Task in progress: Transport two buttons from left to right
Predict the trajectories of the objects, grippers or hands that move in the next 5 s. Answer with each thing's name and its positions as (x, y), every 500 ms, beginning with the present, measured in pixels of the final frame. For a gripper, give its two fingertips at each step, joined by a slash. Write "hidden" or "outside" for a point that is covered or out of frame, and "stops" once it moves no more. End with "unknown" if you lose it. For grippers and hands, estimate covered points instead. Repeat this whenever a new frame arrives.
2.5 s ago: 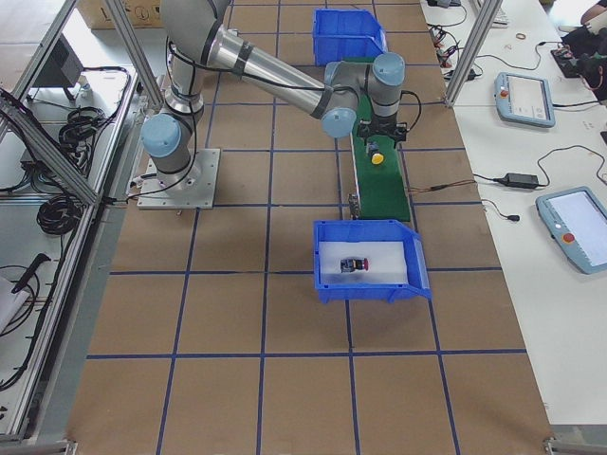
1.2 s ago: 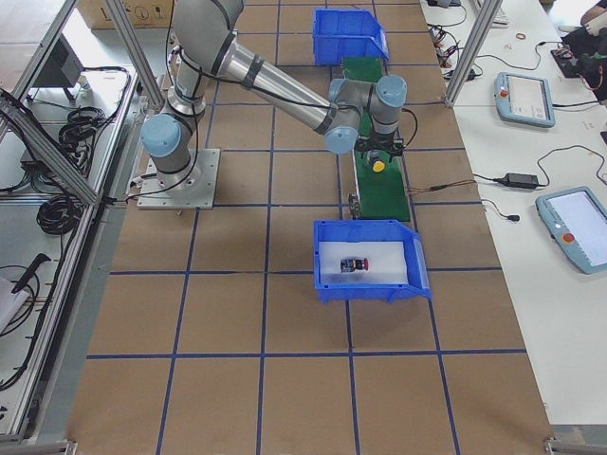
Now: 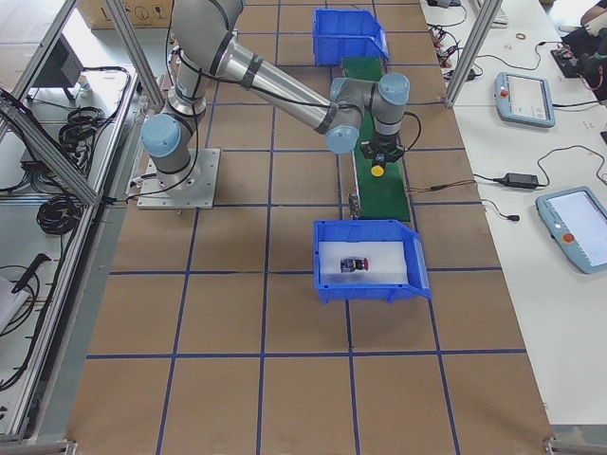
yellow-capped push button: (378, 166) (383, 186) (383, 212) (375, 241) (373, 248) (370, 255) (371, 259) (376, 259) (380, 260) (383, 262) (386, 264)
robot gripper: (374, 162)/(385, 165) (379, 183)/(390, 187) (380, 208)/(390, 214) (375, 237)/(382, 244) (375, 244)/(379, 252) (374, 251)/(376, 260) (375, 255)/(376, 265) (379, 256)/(380, 266) (383, 256)/(384, 266) (386, 259)/(387, 269) (388, 261)/(389, 272)

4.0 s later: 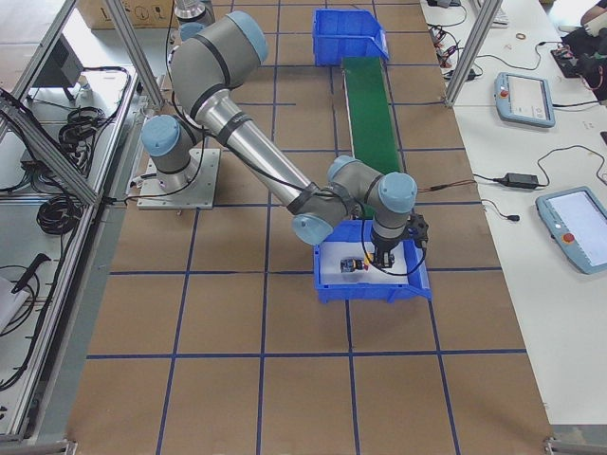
robot gripper: (383, 256)/(384, 266) (386, 259)/(387, 269) (388, 261)/(389, 272) (391, 262)/(393, 274) (394, 261)/(397, 276) (390, 251)/(392, 265) (384, 239)/(387, 253) (375, 194)/(377, 207) (366, 146)/(367, 158) (357, 102)/(357, 113) (349, 87)/(349, 97)

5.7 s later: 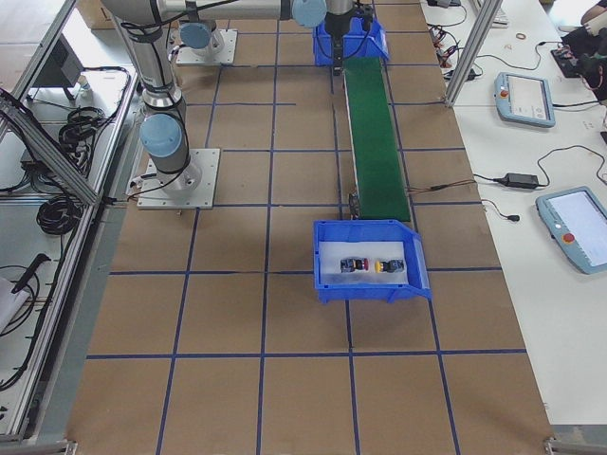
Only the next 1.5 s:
robot gripper: (337, 65)/(337, 75) (338, 70)/(338, 80) (339, 75)/(339, 85) (340, 80)/(340, 91)

